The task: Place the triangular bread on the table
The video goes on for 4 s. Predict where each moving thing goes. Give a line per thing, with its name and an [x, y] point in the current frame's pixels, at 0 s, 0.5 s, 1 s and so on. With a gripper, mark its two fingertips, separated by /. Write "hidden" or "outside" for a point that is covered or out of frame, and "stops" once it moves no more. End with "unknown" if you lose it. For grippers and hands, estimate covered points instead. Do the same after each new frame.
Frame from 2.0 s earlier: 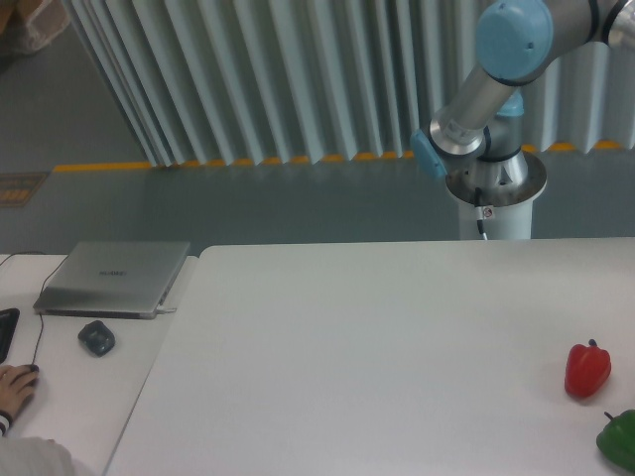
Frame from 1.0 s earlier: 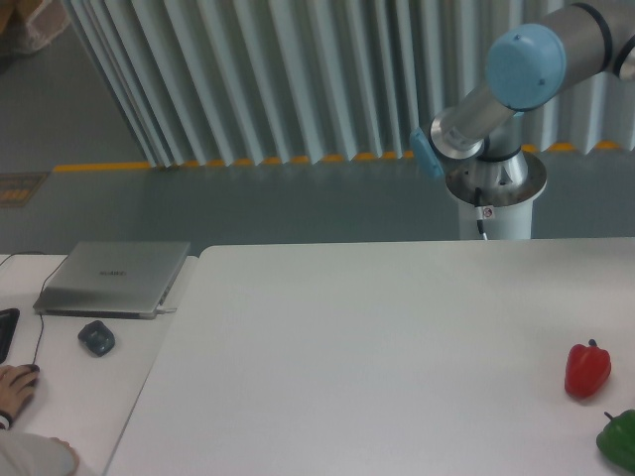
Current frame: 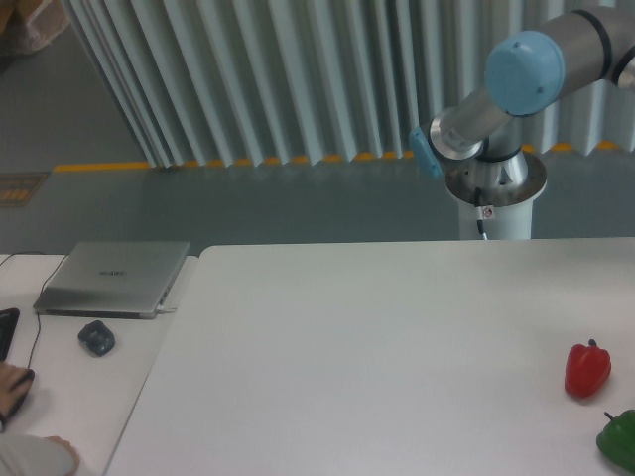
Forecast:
triangular bread: hidden hidden [633, 330] [630, 320] [623, 309] [612, 317] [603, 323] stops
gripper: outside outside outside outside outside outside/[629, 290] outside/[623, 272] outside outside

